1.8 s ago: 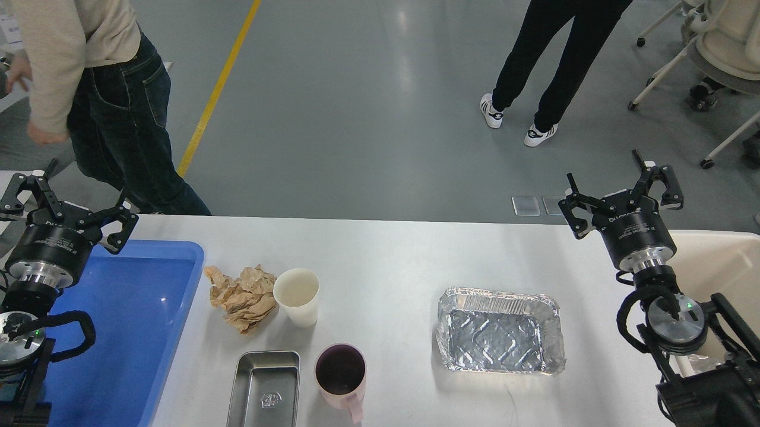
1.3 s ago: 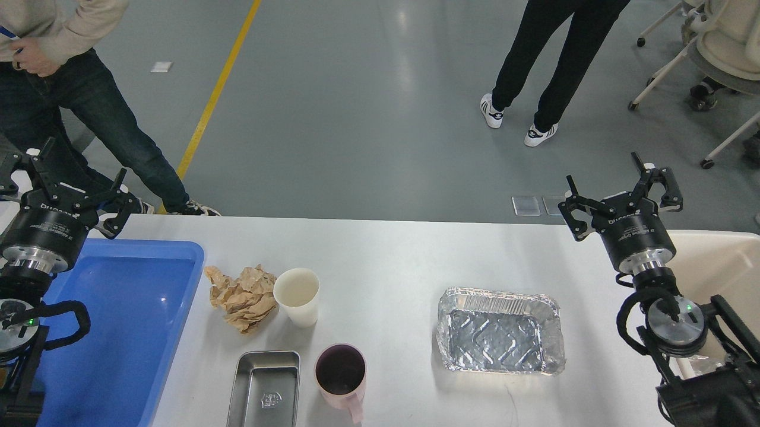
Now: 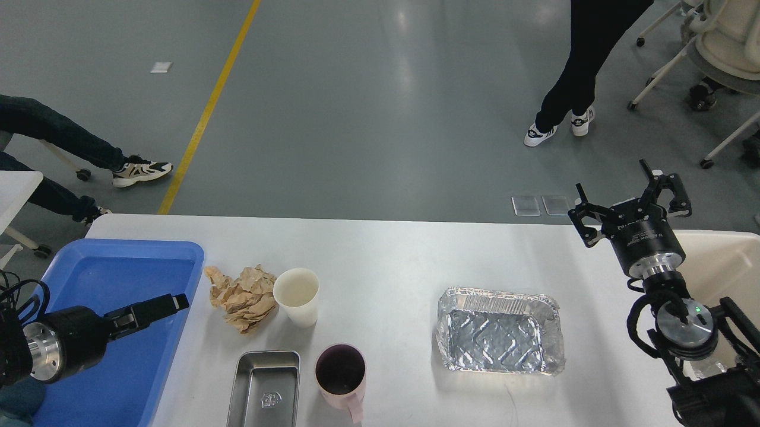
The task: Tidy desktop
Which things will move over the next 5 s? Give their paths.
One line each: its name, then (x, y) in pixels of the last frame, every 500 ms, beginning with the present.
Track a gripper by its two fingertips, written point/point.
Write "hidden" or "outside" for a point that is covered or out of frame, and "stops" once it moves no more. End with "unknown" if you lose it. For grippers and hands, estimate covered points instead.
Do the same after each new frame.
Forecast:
pink mug: (341, 378) (341, 378) (341, 378) (341, 378) (341, 378) (341, 378) (336, 379) (336, 377) (357, 313) (328, 242) (207, 247)
robot's left gripper: (186, 290)/(145, 307) (178, 295)/(135, 310) (167, 258)/(123, 268) (264, 278)/(227, 286) (313, 326)/(274, 326) (331, 346)/(301, 340) (319, 354)/(313, 352) (309, 356)/(309, 356) (329, 307)/(329, 307) (309, 213)/(309, 213) (148, 185)/(147, 185)
robot's right gripper: (635, 156)/(578, 178) (639, 157)/(582, 180) (645, 157)/(587, 180) (645, 159)/(587, 182) (650, 160)/(592, 183) stops

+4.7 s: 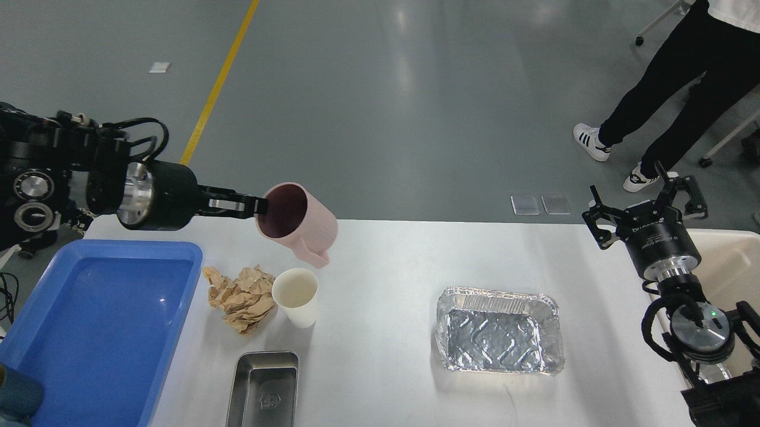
pink mug: (299, 222) (143, 265) (99, 318) (99, 360) (119, 372) (120, 369) (110, 373) stops
robot's left gripper: (272, 200)/(272, 200) (92, 222)/(91, 222) (58, 308)/(56, 308) (62, 356)/(28, 362) (76, 350)/(21, 361) (125, 244)/(81, 252) (144, 232)/(101, 236) (158, 235)/(114, 240) (197, 283)/(154, 291) (246, 356)/(204, 354) (236, 367)/(203, 368)
robot's right gripper: (653, 158)/(594, 180) (654, 159)/(595, 182) (656, 160)/(598, 183) (656, 162)/(598, 185) (656, 162)/(598, 185) (656, 161)/(598, 184) (664, 160)/(606, 184) (665, 160)/(607, 184) (668, 160)/(610, 185) stops

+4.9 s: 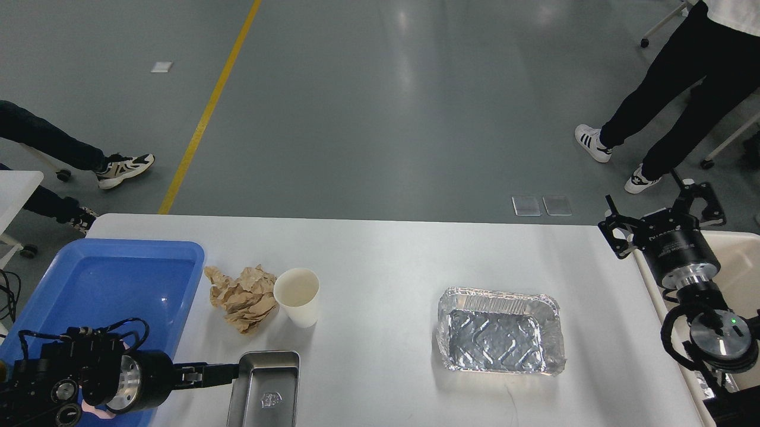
small stainless steel tray: (264, 393) (264, 393) (260, 355) (257, 316) (248, 280) (141, 217) (39, 243) (99, 285) (107, 291) stops
robot's left gripper: (235, 363)/(201, 363) (233, 387)/(229, 386) (234, 388)/(234, 388) (237, 346)/(237, 346) (232, 271)/(232, 271) (110, 216)/(110, 216) (4, 252)/(2, 253) (55, 276)/(20, 299) (78, 219)/(43, 252) (114, 87)/(144, 137) (60, 149)/(125, 179)
robot's right gripper: (668, 166)/(610, 190) (669, 167)/(611, 191) (669, 166)/(611, 190) (668, 160)/(609, 184) (666, 158)/(608, 183) (664, 159)/(606, 183) (664, 160)/(606, 185) (662, 164)/(605, 189) (661, 164)/(603, 189) (649, 165)/(596, 194) (650, 152)/(637, 195)

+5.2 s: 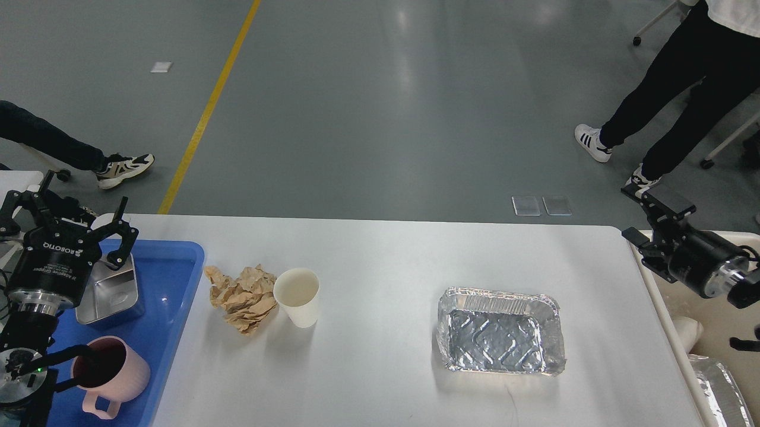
aluminum foil tray: (500, 332) (500, 332) (500, 332) (500, 332) (500, 332) (500, 332) (500, 332) (501, 333) (499, 345) (526, 316) (570, 261)
robot's left gripper: (58, 172)/(124, 196) (69, 197)/(131, 219) (71, 198)/(132, 220) (78, 203)/(138, 225) (103, 204)/(159, 229) (103, 205)/(159, 230) (112, 206)/(166, 232) stops
robot's right gripper: (625, 178)/(625, 218) (671, 233)/(716, 248) (695, 300)/(750, 292) (669, 312)/(720, 310) (575, 338)/(616, 336) (547, 336)/(586, 335) (538, 345)/(572, 345) (536, 346)/(553, 346) (539, 352)/(539, 352) (554, 346)/(554, 346) (625, 288)/(625, 288)

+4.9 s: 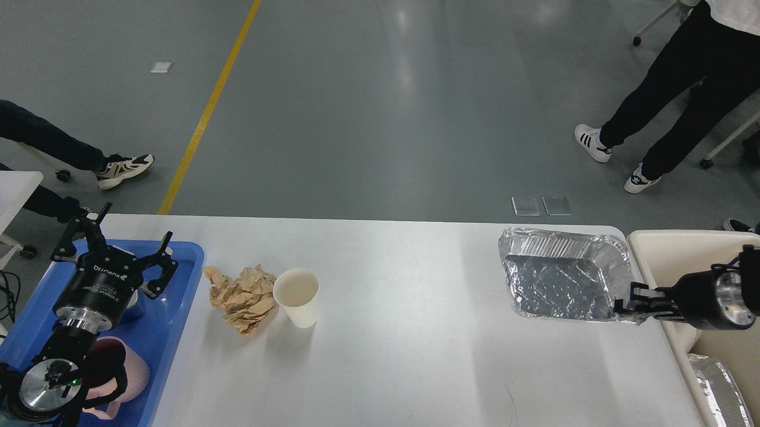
aluminum foil tray: (569, 275) (556, 231) (491, 236) (481, 251) (479, 249) (474, 247) (476, 247) (473, 247) (478, 247) stops
robot's left gripper: (116, 206)/(169, 232) (127, 214)/(177, 242) (128, 216)/(177, 245) (139, 220)/(185, 251) (138, 222)/(183, 253) (146, 224)/(189, 257) (111, 216)/(137, 260) (25, 176)/(11, 227) (104, 232)/(60, 258) (133, 227)/(94, 252) (293, 261)/(253, 266)
robot's right gripper: (607, 307)/(607, 307) (596, 264)/(596, 264) (524, 260)/(524, 260) (529, 274)/(529, 274) (526, 274)/(526, 274) (518, 274)/(518, 274) (521, 274)/(521, 274) (520, 275)/(520, 275) (525, 274)/(525, 274) stops

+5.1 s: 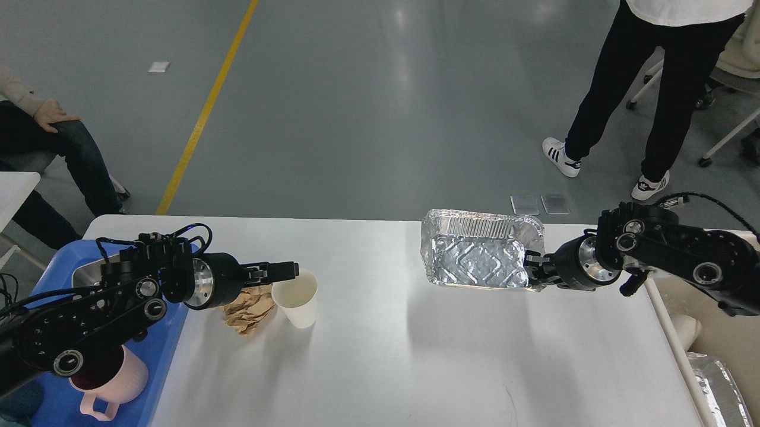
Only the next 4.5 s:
aluminum foil tray: (483, 249) (488, 248) (490, 247) (489, 244) (478, 243) (465, 238) (460, 232) stops
white paper cup: (298, 297) (298, 297) (302, 301) (307, 235) (315, 114) (384, 137) (437, 190) (466, 213) (477, 214) (479, 215)
robot's left gripper: (297, 264)/(257, 269) (291, 275)/(270, 276) (283, 285)/(283, 285) (290, 221)/(290, 221) (288, 73)/(286, 73) (403, 116)/(401, 115) (442, 179)/(440, 178) (450, 194)/(440, 192) (482, 200)/(438, 192) (482, 201)/(438, 192)
robot's right gripper: (529, 278)/(529, 278) (533, 276)/(533, 276) (536, 276)/(536, 276) (534, 273)/(534, 273) (524, 273)/(524, 273) (505, 260)/(505, 260) stops

